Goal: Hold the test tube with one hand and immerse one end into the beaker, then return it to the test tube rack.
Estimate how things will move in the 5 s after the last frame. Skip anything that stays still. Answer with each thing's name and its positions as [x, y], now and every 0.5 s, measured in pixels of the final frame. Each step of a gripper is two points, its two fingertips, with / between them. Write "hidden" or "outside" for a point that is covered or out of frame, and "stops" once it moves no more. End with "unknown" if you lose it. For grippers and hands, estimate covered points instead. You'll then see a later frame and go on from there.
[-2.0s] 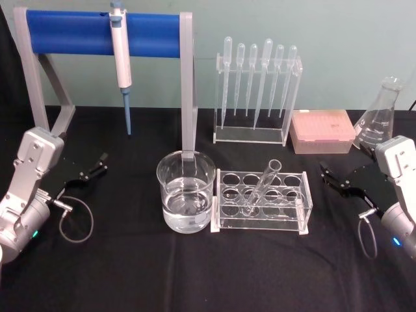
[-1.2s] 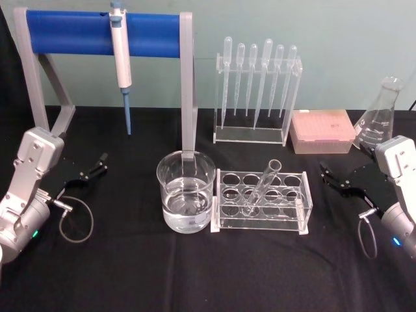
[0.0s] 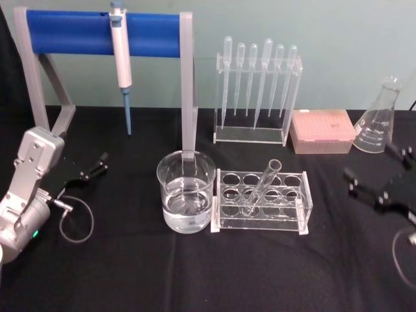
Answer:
clear glass test tube: [261, 189] [261, 189] [261, 189] [261, 189] [261, 189] [261, 186] [264, 176] [266, 166] [271, 145] [272, 136] [272, 129]
robot's right gripper: [346, 172]/[386, 147] [312, 212]/[346, 183] [272, 201]/[305, 174] [247, 193]/[280, 167] [248, 192]/[278, 168] [256, 185]/[271, 173] [261, 183]/[269, 177] [265, 161]/[272, 154] [270, 138]/[276, 130] [272, 116]/[279, 108] [271, 115]/[278, 108]

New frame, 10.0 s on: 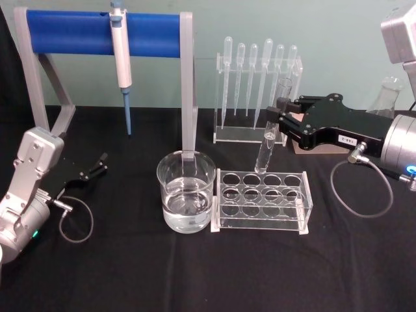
clear glass test tube: [272, 127] [272, 127] [272, 127] [272, 127] [235, 124] [198, 122] [189, 148] [188, 167] [189, 173] stops
robot's right gripper: [272, 116]/[279, 108] [272, 116]/[279, 108] [272, 116]/[279, 108] [272, 116]/[279, 108] [239, 101]/[246, 94] [196, 109]/[202, 101] [185, 139]/[191, 131] [184, 159]/[190, 151] [186, 166]/[191, 158] stops

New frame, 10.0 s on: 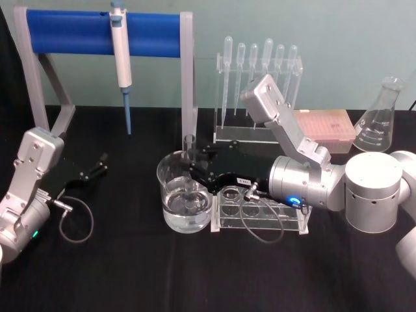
clear glass test tube: [189, 174] [189, 174] [189, 174] [189, 174] [189, 169] [189, 162] [191, 127] [248, 128] [270, 155] [266, 158] [262, 161]
robot's right gripper: [186, 166]/[191, 158] [186, 166]/[191, 158] [186, 166]/[191, 158] [186, 166]/[191, 158] [186, 166]/[191, 158] [186, 152]/[192, 144] [188, 118]/[194, 109] [248, 119]/[254, 110] [268, 146]/[275, 138] [263, 147]/[270, 139] [260, 149]/[267, 142]

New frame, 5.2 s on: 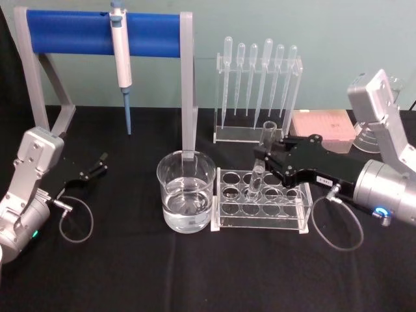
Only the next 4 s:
clear glass test tube: [261, 162] [258, 171] [255, 179] [257, 183] [257, 188] stops
robot's right gripper: [259, 154]/[265, 147] [253, 167]/[260, 160] [253, 171]/[259, 164] [251, 172]/[260, 161] [243, 169]/[266, 142] [283, 112]/[324, 86] [339, 133]/[383, 121] [339, 142]/[382, 131] [339, 142]/[383, 131]

